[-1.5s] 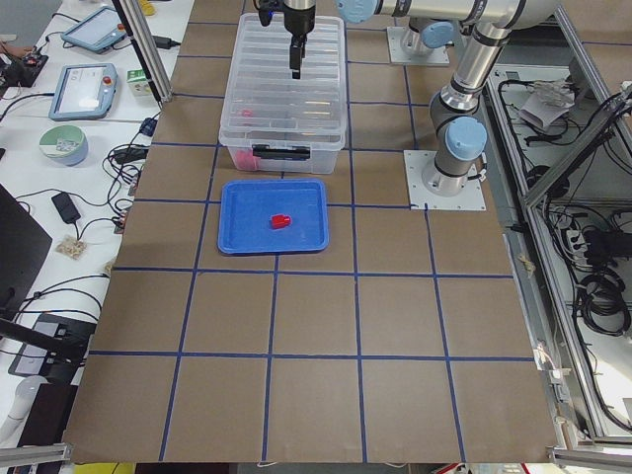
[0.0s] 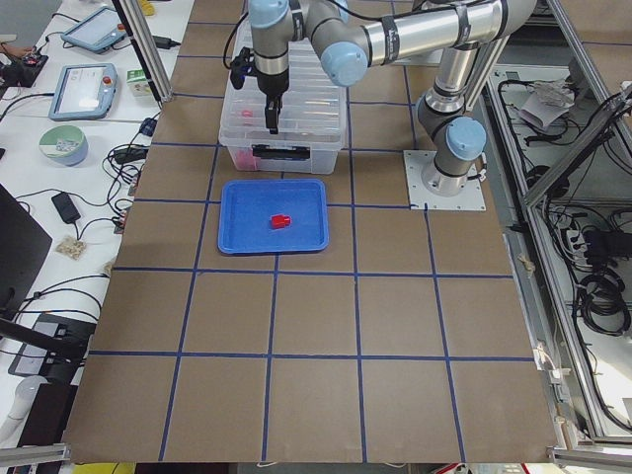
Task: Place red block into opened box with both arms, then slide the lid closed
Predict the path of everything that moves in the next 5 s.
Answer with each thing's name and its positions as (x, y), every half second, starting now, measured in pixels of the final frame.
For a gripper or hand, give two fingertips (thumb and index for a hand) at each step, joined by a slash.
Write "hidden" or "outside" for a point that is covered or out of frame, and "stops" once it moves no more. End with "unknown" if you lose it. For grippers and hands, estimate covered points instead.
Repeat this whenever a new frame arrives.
red block: (280, 221) (280, 221) (280, 221) (280, 221) (280, 221) (280, 221) (277, 187) (274, 154) (278, 137) (288, 136) (298, 135)
clear ribbed plastic lid: (286, 75) (286, 75) (286, 75) (286, 73) (286, 68) (286, 63) (287, 56) (287, 48) (288, 43) (288, 40) (288, 37)
robot's left gripper: (275, 130)/(279, 106) (274, 187)/(279, 162) (275, 216)/(280, 192) (283, 233)/(283, 209) (285, 229)/(280, 206) (282, 228)/(279, 211) (275, 218)/(274, 209) (268, 164)/(268, 155) (280, 122)/(282, 114) (289, 124)/(290, 117) (294, 137)/(296, 130)
robot's right gripper: (291, 0)/outside (294, 14)/outside (294, 17)/(295, 3) (292, 20)/(293, 5) (292, 20)/(292, 5) (291, 13)/outside (291, 7)/outside (291, 2)/outside (291, 0)/outside outside outside

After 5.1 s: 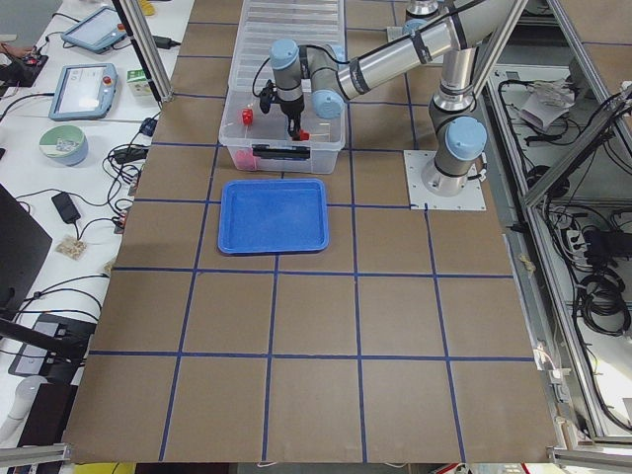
human hand: (28, 52)/(35, 49) (28, 52)/(35, 49) (28, 52)/(35, 49) (28, 52)/(35, 49) (28, 52)/(35, 49) (31, 46)/(38, 42) (36, 38)/(43, 35) (30, 44)/(37, 46) stops
robot's left gripper: (296, 139)/(298, 132) (301, 146)/(302, 139) (296, 148)/(297, 136) (283, 125)/(285, 105) (288, 90)/(290, 70) (294, 85)/(300, 65) stops

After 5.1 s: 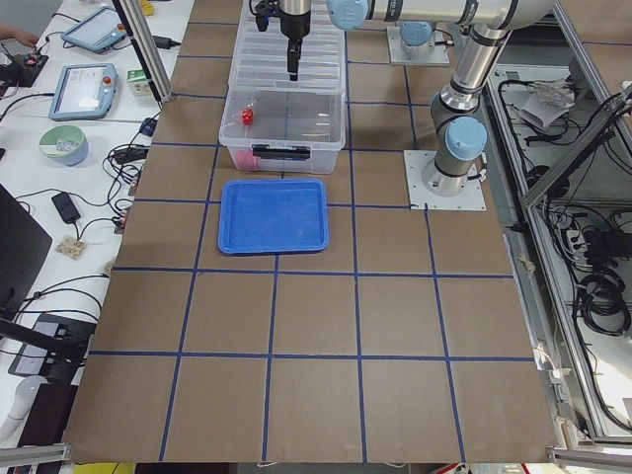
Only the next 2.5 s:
clear ribbed plastic lid: (288, 37) (287, 51) (287, 66) (286, 71) stops
robot's right gripper: outside outside (297, 10)/outside (295, 16)/(294, 2) outside outside

